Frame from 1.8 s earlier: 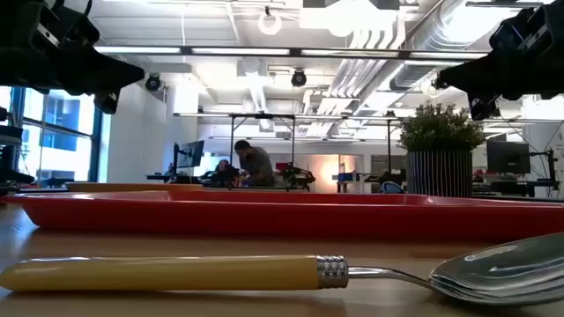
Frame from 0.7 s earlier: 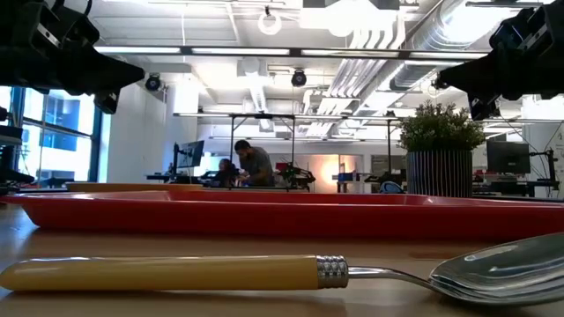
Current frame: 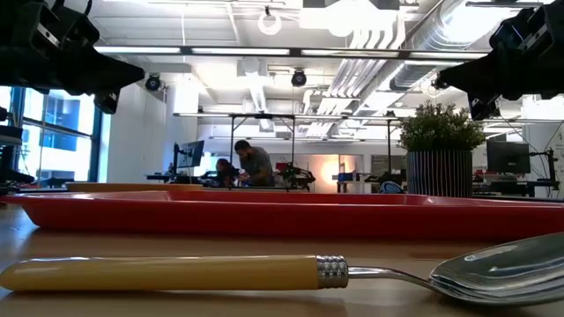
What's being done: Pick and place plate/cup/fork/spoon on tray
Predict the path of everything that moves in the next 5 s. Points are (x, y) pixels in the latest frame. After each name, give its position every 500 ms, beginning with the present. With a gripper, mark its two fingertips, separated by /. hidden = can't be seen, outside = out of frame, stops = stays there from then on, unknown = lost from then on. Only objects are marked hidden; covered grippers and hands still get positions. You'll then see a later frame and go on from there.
robot's left gripper: (144, 77)/(144, 76) (144, 77)/(144, 76) (144, 77)/(144, 76) (144, 77)/(144, 76) (152, 73)/(152, 72) (153, 60)/(153, 60) (164, 91)/(164, 91) (163, 101)/(163, 101) stops
robot's right gripper: (439, 78)/(439, 78) (439, 78)/(439, 78) (439, 78)/(439, 78) (439, 78)/(439, 78) (436, 63)/(436, 63) (424, 110)/(424, 110) (363, 110)/(364, 112) (247, 118)/(258, 125) (189, 152)/(202, 157) (199, 183)/(212, 189) (185, 191)/(198, 198)

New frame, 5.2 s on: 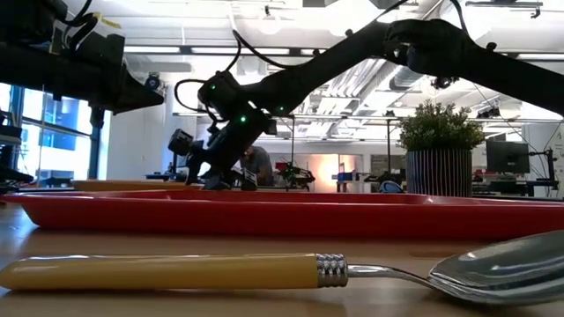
orange plate: (137, 188) (124, 170) (136, 157) (203, 157) (293, 179) (330, 189) (332, 195) (332, 195) (304, 195) stops
red tray: (300, 215) (324, 217) (330, 217) (330, 217) (330, 217) (330, 217) (330, 217) (330, 217) (292, 220) stops
robot's left gripper: (163, 101)/(163, 101) (163, 101)/(164, 101) (167, 95)/(167, 95) (164, 87)/(164, 87) (163, 97)/(163, 97) (164, 94)/(164, 94) (163, 104)/(163, 104) (165, 118)/(165, 118) (165, 118)/(165, 118) (167, 121)/(167, 121) (170, 126)/(170, 126)
robot's right gripper: (185, 192)/(197, 198) (190, 190)/(191, 190) (199, 153)/(199, 153) (248, 138)/(248, 138) (332, 157)/(332, 157) (361, 178)/(362, 179) (394, 181)/(404, 182) (496, 200)/(504, 200) (451, 197)/(456, 198) (454, 195)/(459, 197) (367, 160)/(368, 160)

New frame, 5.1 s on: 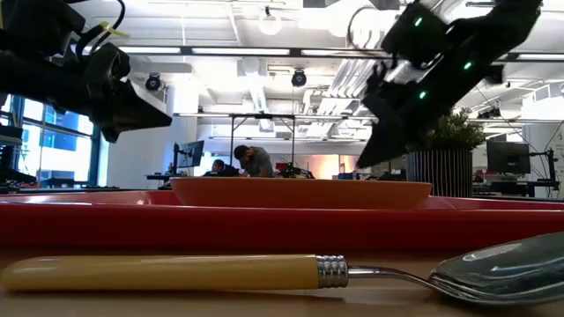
orange plate: (301, 195) (314, 195) (337, 195) (344, 196) (350, 196) (352, 196) (330, 195) (309, 195) stops
red tray: (287, 220) (301, 220) (328, 220) (335, 220) (343, 220) (344, 220) (320, 220) (296, 219) stops
robot's left gripper: (171, 122)/(171, 122) (171, 121)/(171, 121) (170, 125)/(170, 125) (170, 126)/(170, 126) (169, 133)/(169, 133) (171, 127)/(171, 127) (171, 128)/(171, 128) (171, 127)/(171, 127) (171, 128)/(171, 128) (171, 128)/(171, 128) (175, 118)/(175, 118)
robot's right gripper: (356, 169)/(357, 169) (383, 215)/(383, 215) (400, 212)/(400, 212) (415, 161)/(415, 161) (538, 206)/(538, 206) (515, 197)/(515, 197) (546, 205)/(546, 205) (492, 207)/(492, 207) outside outside outside

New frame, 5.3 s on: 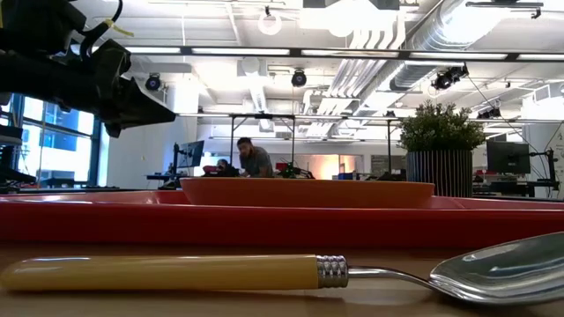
fork with pink handle: hidden hidden hidden hidden hidden (458, 180) (449, 201) (451, 203) (451, 206) stops
robot's left gripper: (175, 118)/(175, 118) (175, 118)/(175, 118) (174, 119)/(174, 119) (167, 138)/(167, 138) (165, 143)/(165, 143) (165, 144)/(165, 144) (157, 157)/(157, 157) stops
robot's right gripper: outside outside outside outside outside (461, 168)/(463, 169) (426, 200)/(427, 200) (423, 203)/(424, 204) (417, 199)/(418, 200) (410, 205)/(423, 211) (374, 132)/(386, 137)

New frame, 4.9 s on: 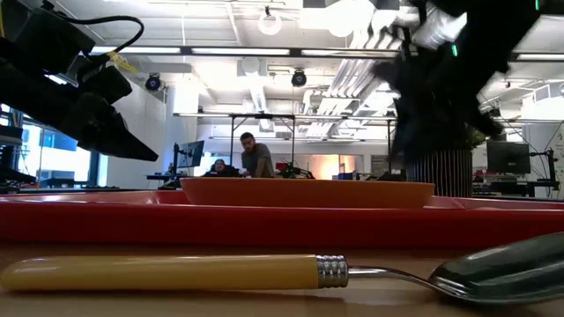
robot's left gripper: (156, 158)/(156, 158) (148, 158)/(148, 158) (152, 149)/(152, 149) (140, 166)/(140, 166) (153, 141)/(153, 141) (154, 132)/(154, 132) (156, 129)/(156, 129) (156, 129)/(156, 129) (159, 122)/(159, 122) (159, 128)/(159, 128) (159, 129)/(159, 129)
robot's right gripper: (391, 165)/(404, 169) (321, 74)/(335, 86) (275, 51)/(301, 71) (135, 51)/(174, 79) (157, 58)/(187, 75) (324, 120)/(350, 127) outside outside outside outside outside

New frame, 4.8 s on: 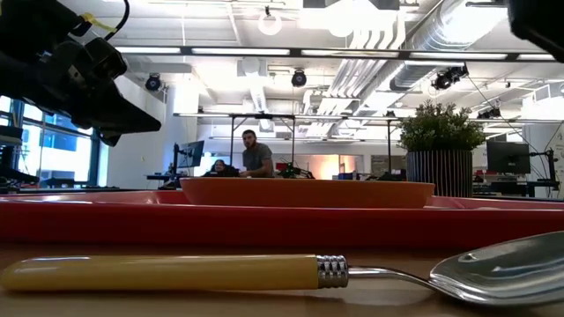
spoon with yellow handle: (298, 273) (298, 273) (247, 261) (254, 251) (259, 243) (244, 243) (182, 242) (195, 251) (308, 275) (527, 207) (527, 158)
robot's right gripper: outside outside outside (505, 225)/outside (434, 231)/(541, 276) (434, 248)/(493, 274) (382, 232)/(417, 250) (411, 244)/(415, 246) (562, 210)/outside outside (537, 49)/(537, 49)

